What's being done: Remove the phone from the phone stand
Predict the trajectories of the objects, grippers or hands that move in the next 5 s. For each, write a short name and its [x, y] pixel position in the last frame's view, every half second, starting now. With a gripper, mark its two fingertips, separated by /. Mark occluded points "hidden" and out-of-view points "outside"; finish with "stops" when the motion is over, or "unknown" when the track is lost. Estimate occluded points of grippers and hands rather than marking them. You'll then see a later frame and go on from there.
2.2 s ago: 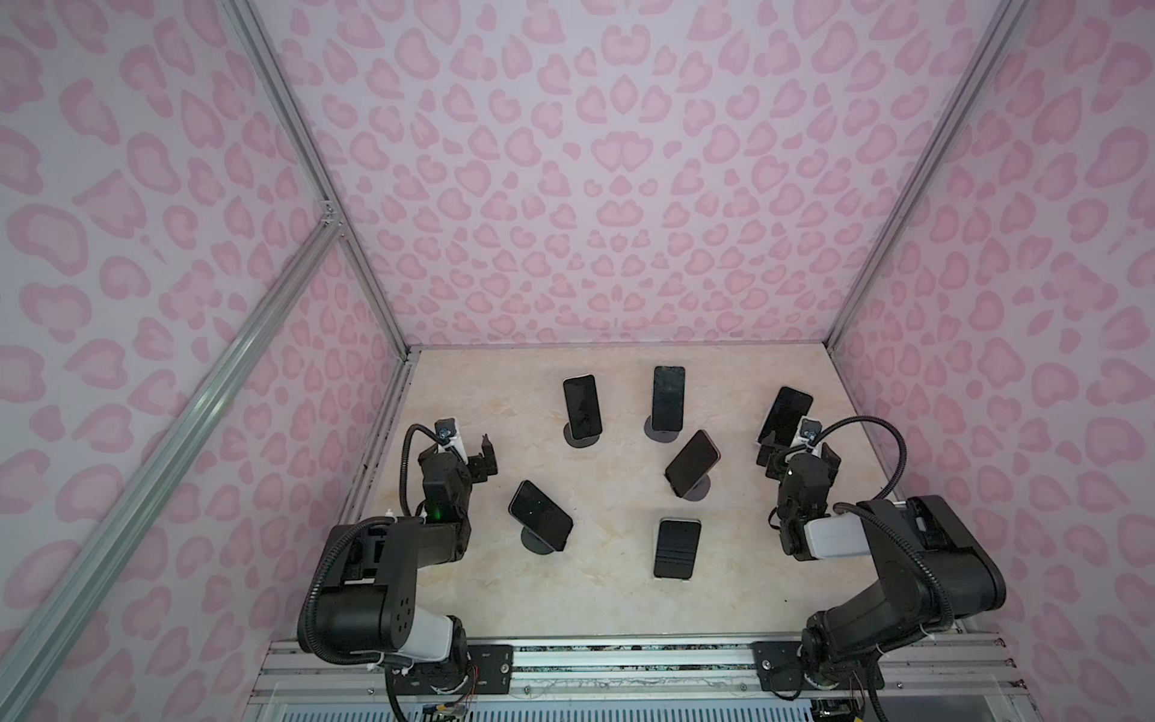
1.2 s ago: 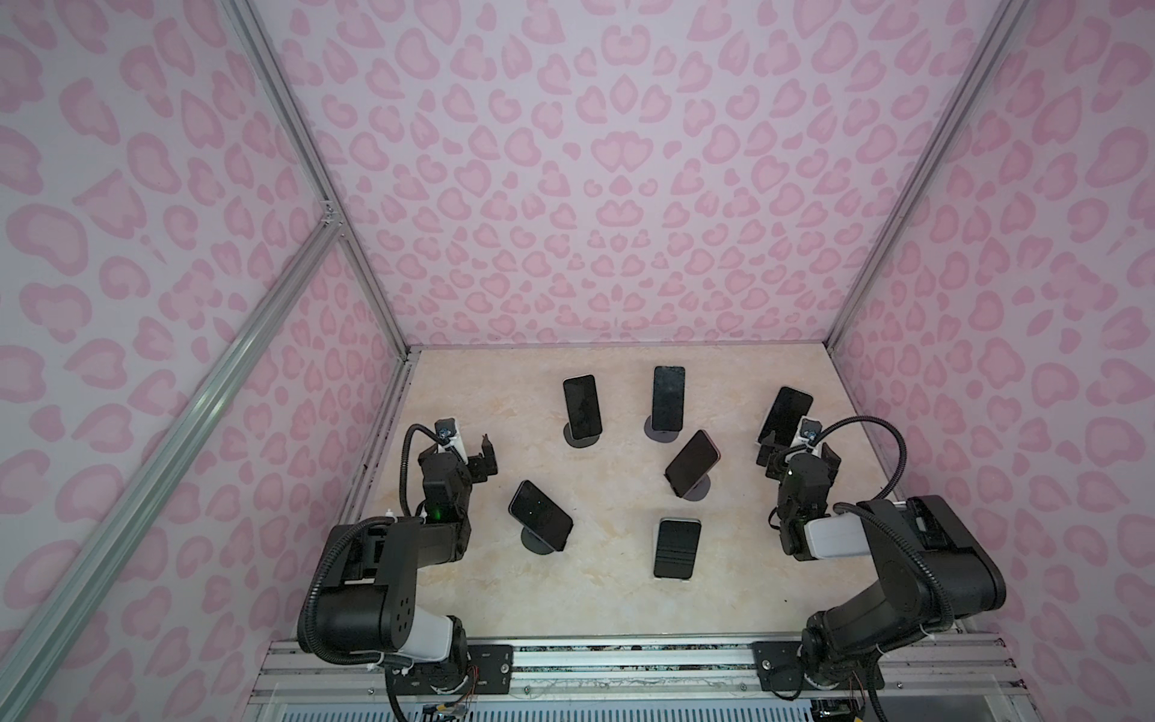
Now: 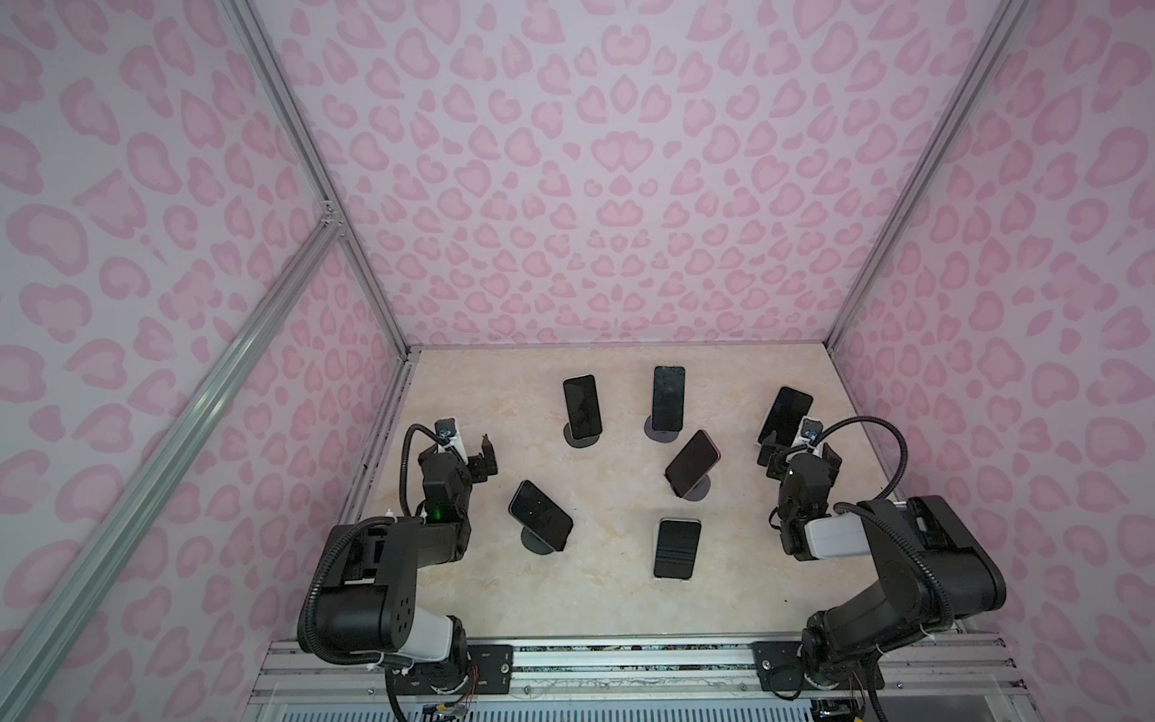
robot's left gripper: [442, 442]/[487, 437] [424, 413]/[473, 405] [401, 382]/[456, 372] [428, 415]/[470, 394] [471, 443]/[506, 428] [491, 453]/[524, 439] [493, 457]/[522, 441] [483, 485]/[513, 468] [483, 482]/[515, 466] [489, 484]/[521, 470] [491, 486]/[523, 473]
robot's right gripper: [775, 434]/[824, 445] [774, 434]/[823, 446] [792, 370]/[847, 384] [839, 375]/[885, 405] [814, 447]/[839, 462] [811, 458]/[862, 486] [803, 473]/[805, 475] [766, 488]/[783, 494] [709, 503]/[745, 504] [679, 500]/[730, 499] [658, 520]/[711, 518]

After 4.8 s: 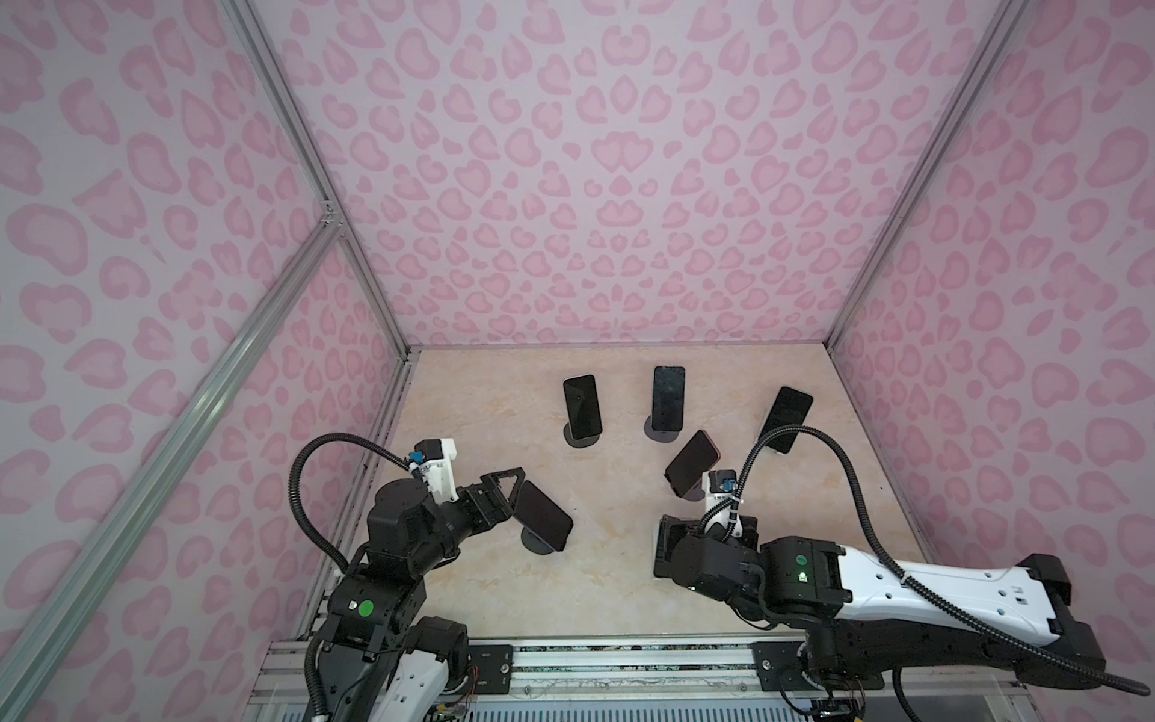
black smartphone: [677, 549] [677, 549] [677, 549] [677, 549] [677, 549] hidden hidden hidden hidden hidden [738, 538]
robot's right gripper: [665, 518]/[719, 516] [660, 515]/[713, 519] [654, 519]/[706, 522] [652, 518]/[705, 521] [653, 522]/[702, 526] [655, 524]/[699, 527] [660, 525]/[701, 528] [665, 525]/[704, 527] [671, 522]/[709, 522] [682, 516]/[722, 514] [716, 512]/[756, 511]

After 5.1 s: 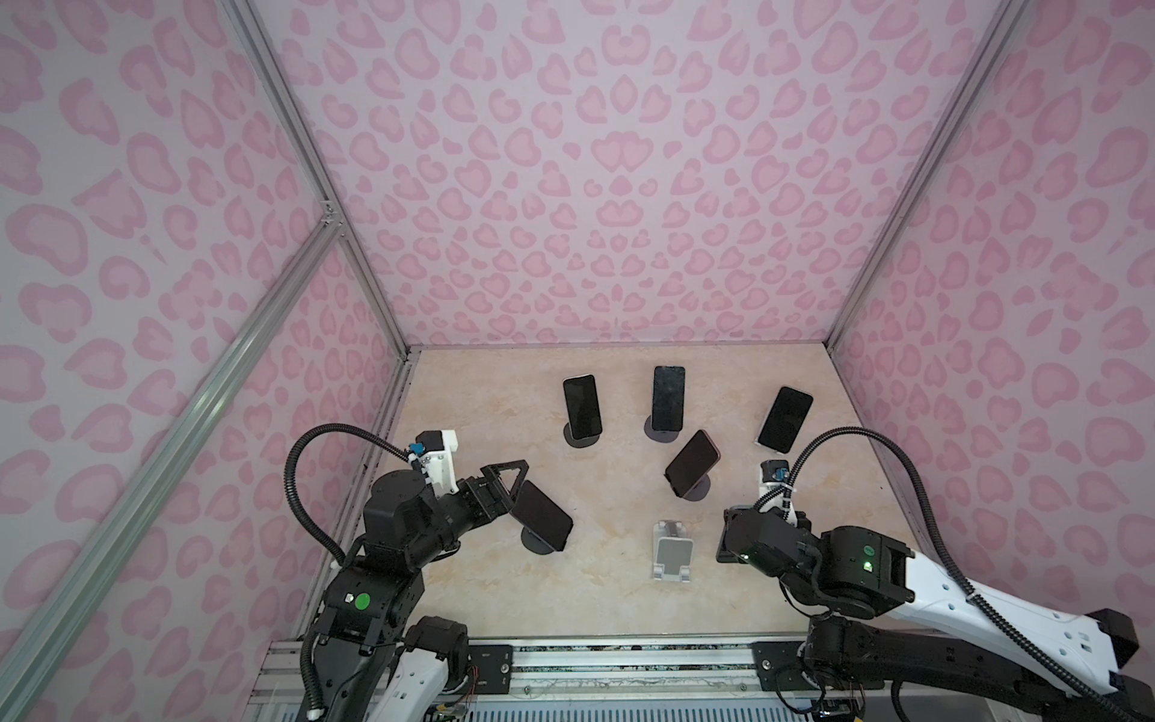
robot's left gripper: [496, 478]/[526, 464] [498, 476]/[528, 462] [500, 476]/[529, 462] [501, 477]/[531, 464] [501, 477]/[531, 465] [501, 477]/[531, 465] [501, 477]/[531, 464] [502, 475]/[533, 462] [502, 474]/[533, 461] [503, 471]/[534, 458] [534, 480]/[571, 479]
robot's right gripper: [727, 513]/[767, 513] [751, 510]/[790, 515] [743, 512]/[780, 517] [735, 516]/[772, 519] [732, 517]/[768, 519] [727, 514]/[762, 517] [723, 514]/[758, 516] [718, 522]/[752, 523] [713, 526]/[747, 527] [702, 528]/[743, 529] [719, 506]/[763, 511]

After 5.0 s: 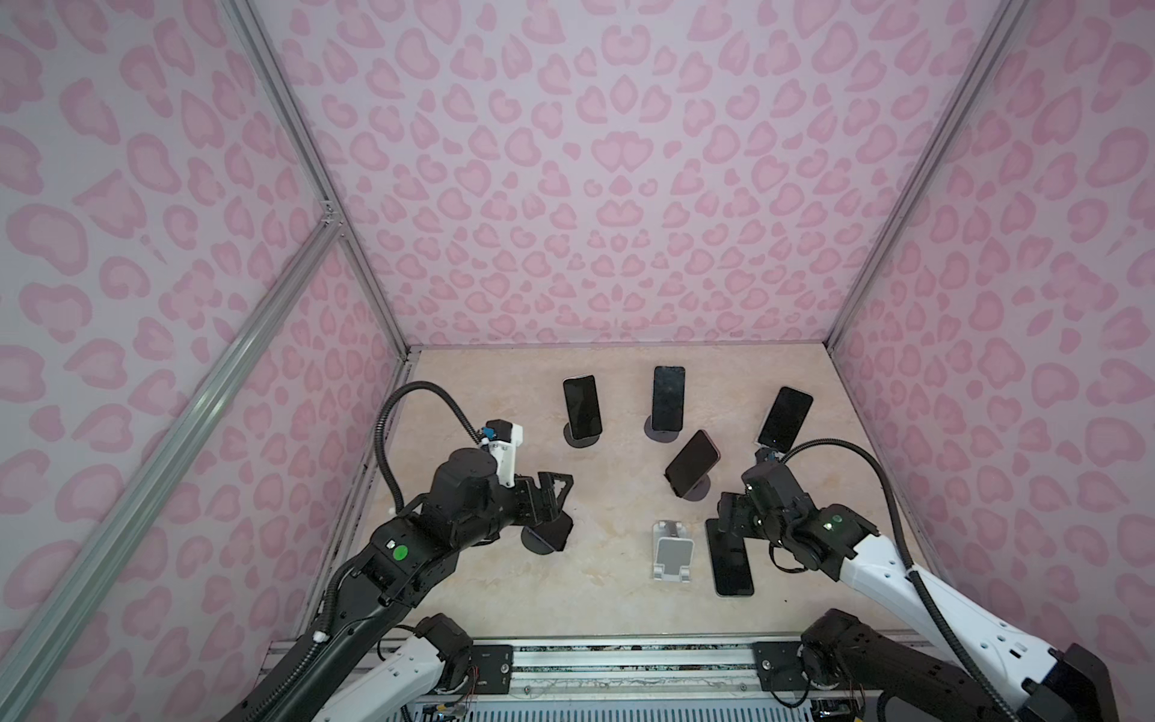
white phone stand: [673, 551] [673, 551] [673, 551] hidden hidden hidden hidden hidden hidden hidden [451, 446]
robot's left gripper: [534, 480]/[571, 479] [591, 509]/[644, 518] [615, 514]/[669, 522] [657, 530]/[712, 535] [654, 544]/[706, 544] [655, 537]/[696, 539] [657, 535]/[691, 537] [647, 528]/[684, 533] [550, 458]/[589, 455] [454, 415]/[493, 404] [422, 434]/[454, 417]
robot's right gripper: [719, 506]/[764, 511] [746, 502]/[791, 517] [743, 489]/[783, 504] [756, 480]/[798, 495] [750, 484]/[790, 498] [742, 488]/[779, 500] [744, 487]/[780, 498] [745, 487]/[781, 498] [740, 489]/[774, 500] stops

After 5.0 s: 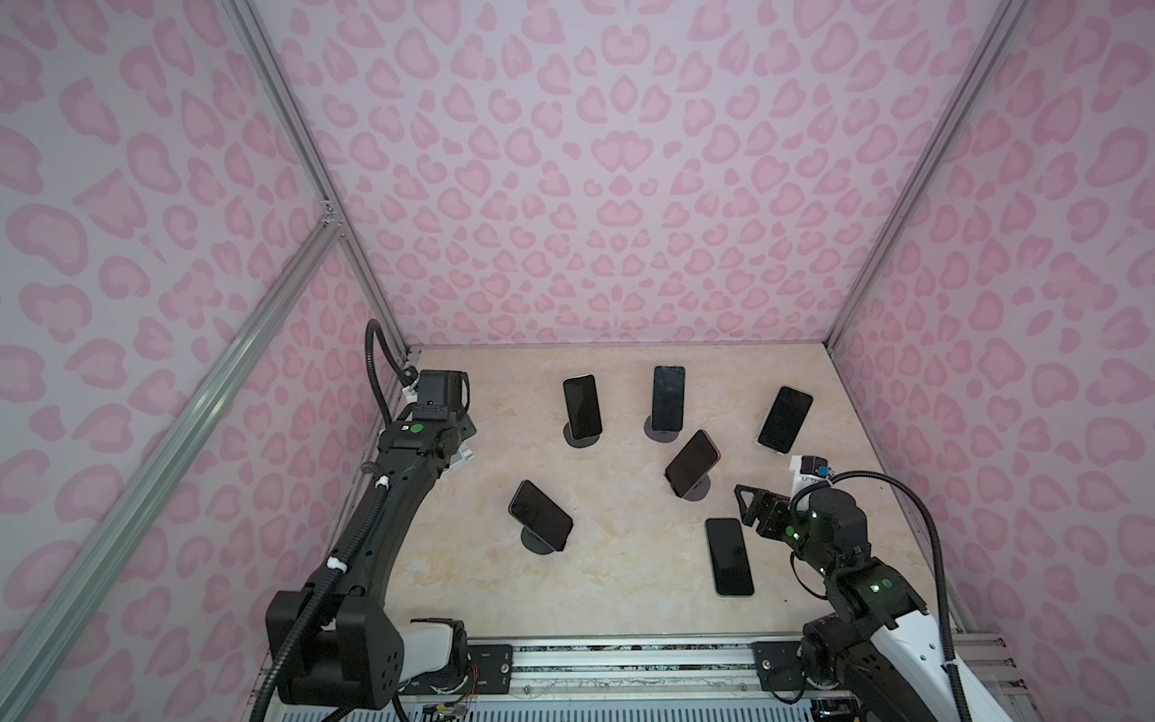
robot's left gripper: [422, 434]/[454, 417] [422, 443]/[446, 423] [420, 450]/[443, 430] [409, 449]/[441, 416] [411, 458]/[450, 424] [445, 496]/[485, 480] [468, 501]/[506, 486] [461, 504]/[502, 488] [453, 518]/[492, 493] stops
robot's right gripper: [736, 488]/[769, 497] [735, 491]/[768, 500] [729, 490]/[764, 499] [739, 485]/[776, 494] [751, 484]/[787, 496] [774, 453]/[780, 456] [782, 449]/[831, 467] [726, 454]/[743, 453] [630, 497]/[667, 470] [642, 481]/[675, 463] [609, 488]/[618, 481]

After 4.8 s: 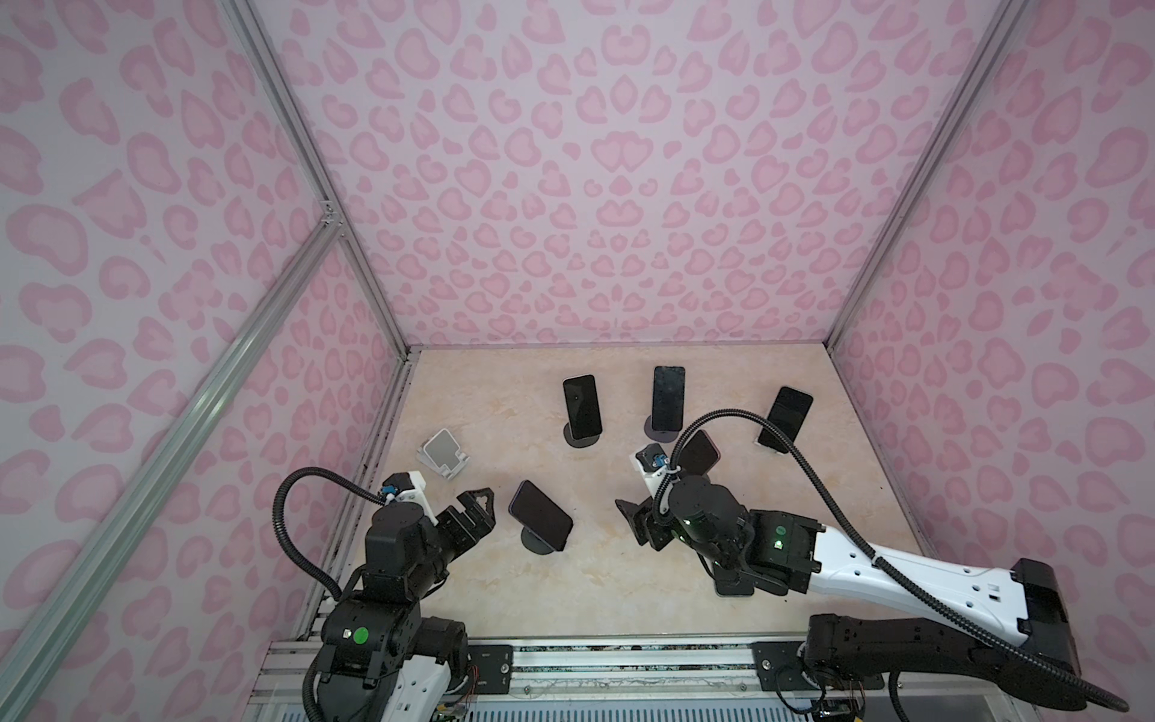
robot's right gripper: [617, 503]/[648, 478] [575, 498]/[583, 492] [526, 523]/[546, 481] [512, 515]/[531, 469] [509, 508]/[529, 465] [507, 511]/[527, 469] [502, 512]/[524, 472] [502, 513]/[524, 476] [503, 513]/[523, 481] stops

